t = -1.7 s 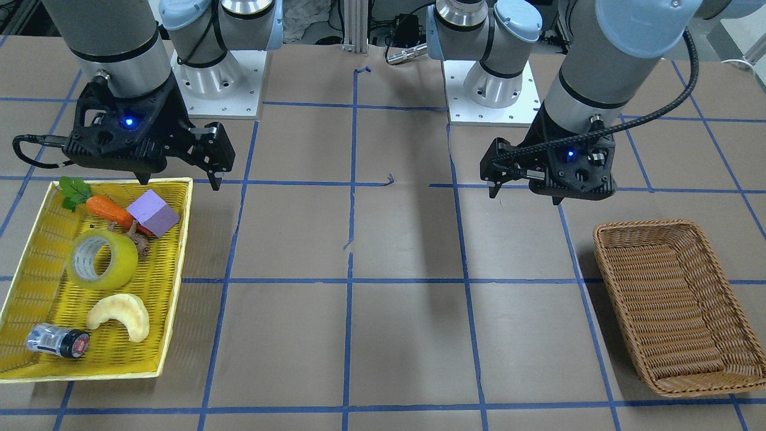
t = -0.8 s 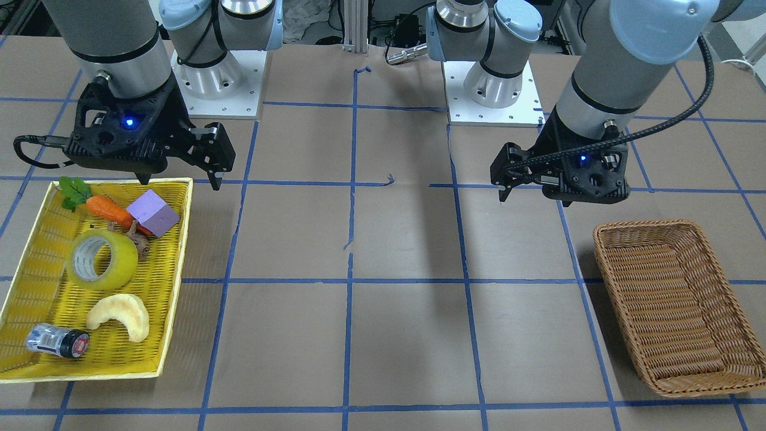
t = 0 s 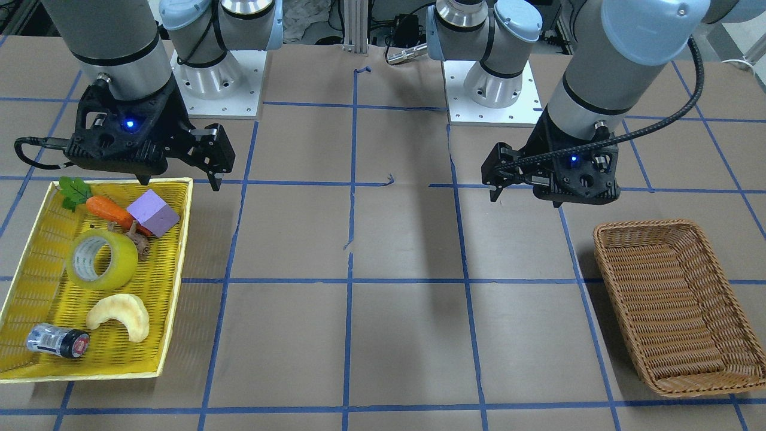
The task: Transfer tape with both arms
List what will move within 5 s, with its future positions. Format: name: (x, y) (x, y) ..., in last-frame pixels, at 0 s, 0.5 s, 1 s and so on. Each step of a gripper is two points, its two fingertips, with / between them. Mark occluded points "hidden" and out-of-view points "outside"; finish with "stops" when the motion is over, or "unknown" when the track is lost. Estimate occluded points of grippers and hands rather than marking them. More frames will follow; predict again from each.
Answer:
yellow tape roll: (102, 260) (102, 260) (102, 260) (102, 260) (102, 260) (102, 260) (102, 261) (103, 261) (103, 263) (106, 269) (109, 276)
robot's right gripper: (216, 185)/(151, 180) (216, 185)/(151, 180) (216, 186)/(151, 181) (214, 184)/(151, 179) (204, 189)/(139, 185) (171, 198)/(106, 194) (116, 230)/(54, 235) (118, 253)/(66, 263) (142, 248)/(108, 257) (127, 254)/(116, 258) (91, 265)/(78, 267)

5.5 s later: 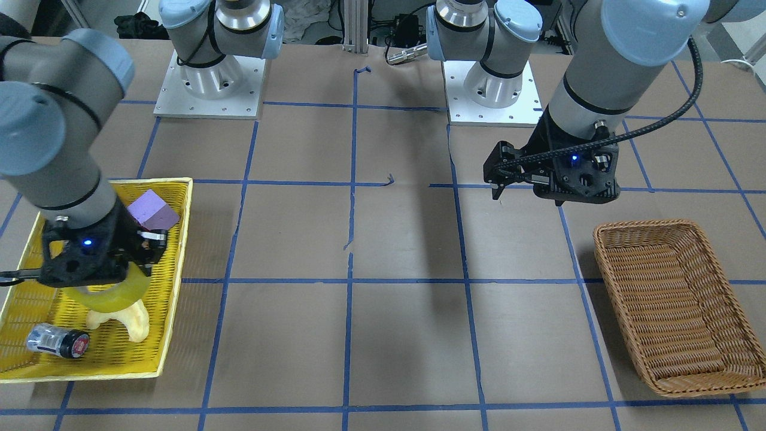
yellow tape roll: (111, 283) (202, 282) (292, 281) (343, 280) (345, 281) (347, 281) (348, 281) (348, 281) (349, 281) (352, 280) (355, 278)
robot's left gripper: (553, 201)/(497, 196) (555, 201)/(498, 197) (556, 203)/(499, 198) (557, 204)/(501, 199) (560, 205)/(503, 199) (558, 206)/(502, 199) (523, 205)/(469, 199) (442, 232)/(392, 226) (411, 273)/(364, 267) (404, 291)/(361, 286) (398, 283)/(359, 281)
robot's right gripper: (147, 271)/(133, 272) (279, 249)/(267, 250) (354, 264)/(343, 265) (376, 275)/(366, 276) (384, 275)/(358, 279) (342, 253)/(288, 258) (244, 193)/(183, 194) (209, 170)/(145, 167) stops

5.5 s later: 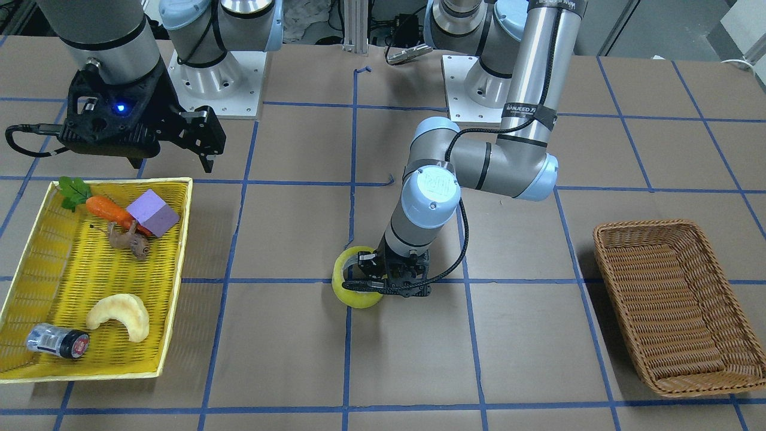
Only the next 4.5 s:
yellow tape roll: (359, 277) (460, 279) (562, 281) (663, 283) (672, 288) stops
robot's left gripper: (388, 280)/(379, 280) (474, 287)/(463, 286) (619, 288)/(607, 288) (709, 285)/(698, 286) (702, 287)/(690, 287) (731, 287)/(685, 291) (688, 280)/(640, 288) (594, 238)/(543, 241) (531, 195)/(476, 192) (519, 187)/(464, 181)

